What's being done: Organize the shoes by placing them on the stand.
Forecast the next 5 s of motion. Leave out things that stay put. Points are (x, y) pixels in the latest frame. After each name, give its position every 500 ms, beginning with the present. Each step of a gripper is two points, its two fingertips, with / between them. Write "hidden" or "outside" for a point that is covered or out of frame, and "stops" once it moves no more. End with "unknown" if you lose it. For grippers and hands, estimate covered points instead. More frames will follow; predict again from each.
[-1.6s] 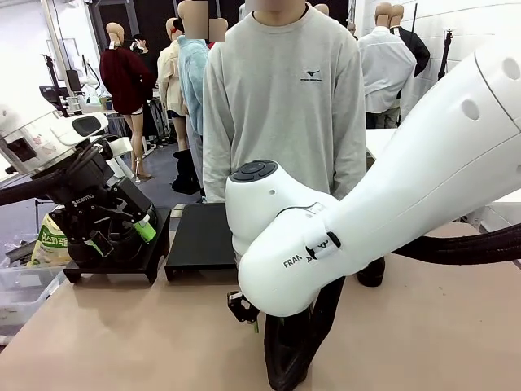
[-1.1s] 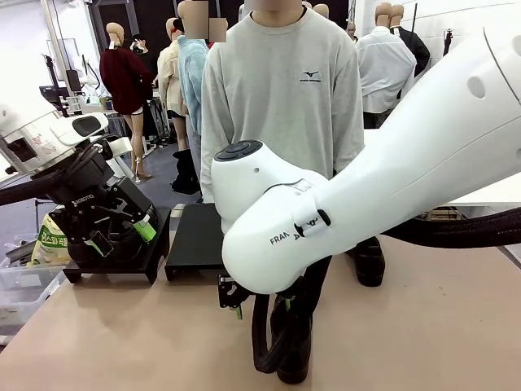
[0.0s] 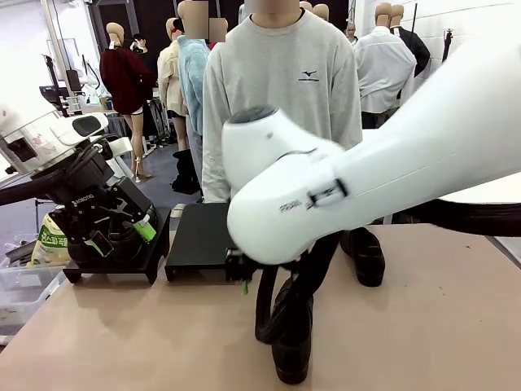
black leather shoe: (292, 329) (292, 329) (292, 329) (292, 329) (292, 329) (292, 329) (292, 329) (292, 329) (293, 330) (294, 331) (285, 315)
robot's left gripper: (149, 240)/(110, 252) (151, 241)/(111, 253) (216, 273)/(173, 278) (244, 307)/(200, 304) (269, 309)/(225, 307) (281, 317)/(236, 318) (285, 329)/(240, 330) (289, 341)/(247, 342) (280, 351)/(260, 351) (270, 354)/(267, 354) (264, 346)/(262, 346)
robot's right gripper: (291, 289)/(246, 294) (373, 289)/(326, 289) (403, 309)/(355, 307) stops

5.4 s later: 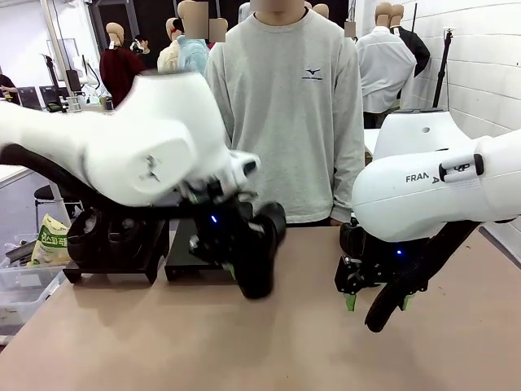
black leather shoe: (260, 250) (194, 193) (187, 192) (176, 196) (180, 218) (187, 223) (190, 225) (192, 222) (191, 221) (192, 223) (193, 225)
robot's left gripper: (237, 270)/(234, 270) (181, 223)/(179, 224) (177, 223)/(176, 224) (160, 227)/(158, 228) (164, 247)/(162, 247) (172, 245)/(170, 246) (173, 246)/(171, 247) (174, 244)/(172, 245) (175, 243)/(173, 243) (176, 246)/(174, 246) (182, 243)/(171, 245)

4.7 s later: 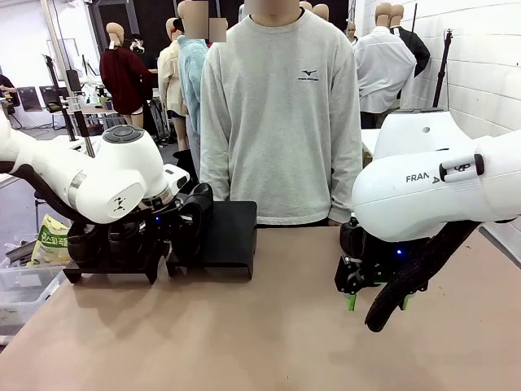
robot's left gripper: (176, 246)/(174, 246) (184, 243)/(168, 245) (188, 229)/(156, 235) (188, 230)/(154, 237) (188, 231)/(154, 237) (187, 199)/(151, 203) (239, 250)/(198, 257) (247, 287)/(204, 297) (252, 295)/(209, 304) stops
robot's right gripper: (399, 308)/(351, 307) (399, 308)/(351, 307) (399, 308)/(351, 307) (399, 308)/(351, 307) (399, 308)/(351, 307) (399, 308)/(351, 307) (399, 308)/(351, 307) (399, 308)/(351, 307) (396, 251)/(351, 257) (374, 225)/(338, 229) (366, 245)/(332, 247)

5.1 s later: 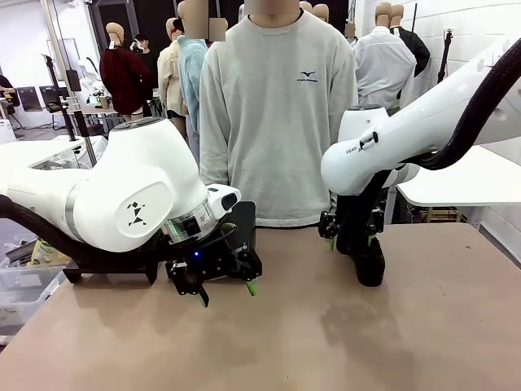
black leather shoe: (362, 253) (362, 253) (361, 253) (361, 253) (354, 258) (348, 264) (331, 304) (327, 316) (323, 323) stops
robot's right gripper: (364, 247)/(330, 249) (359, 257)/(325, 259) (361, 262)/(337, 264) (353, 264)/(347, 264) (355, 264)/(353, 264) (342, 262)/(340, 262) (320, 315)/(317, 315) (318, 329)/(315, 329) (312, 337)/(303, 337) (325, 319)/(293, 317) (333, 314)/(289, 310)

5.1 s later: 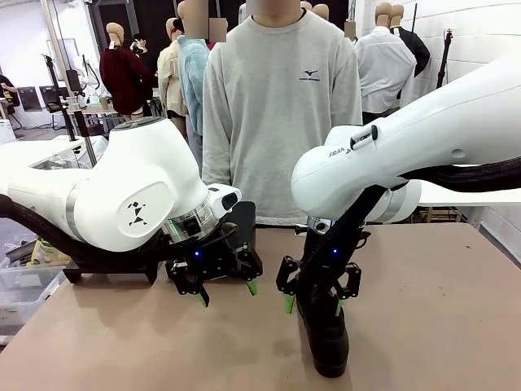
black leather shoe: (323, 323) (323, 323) (323, 323) (323, 323) (323, 323) (323, 323) (323, 323) (323, 323) (323, 323) (321, 326) (301, 300)
robot's left gripper: (253, 293)/(209, 302) (253, 293)/(209, 302) (253, 293)/(209, 302) (261, 294)/(217, 303) (293, 280)/(249, 294) (311, 302)/(267, 311) (324, 320)/(280, 327) (327, 337)/(286, 344) (320, 341)/(299, 344) (310, 345)/(308, 345) (304, 331)/(302, 332)
robot's right gripper: (333, 315)/(289, 310) (333, 314)/(289, 310) (365, 272)/(322, 269) (448, 283)/(401, 274) stops

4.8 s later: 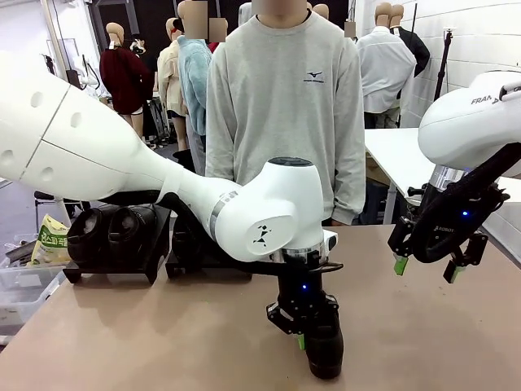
black leather shoe: (318, 327) (276, 260) (246, 234) (237, 236) (235, 231) (233, 222) (230, 213) (232, 217) (234, 222) stops
robot's left gripper: (306, 346)/(304, 346) (279, 277)/(277, 278) (223, 256)/(221, 256) (221, 260)/(220, 260) (216, 235)/(214, 235) (222, 237)/(221, 237) (218, 237)/(216, 237) (219, 241)/(218, 242) (220, 241)/(218, 241) (224, 238)/(214, 239) (231, 225)/(206, 226)

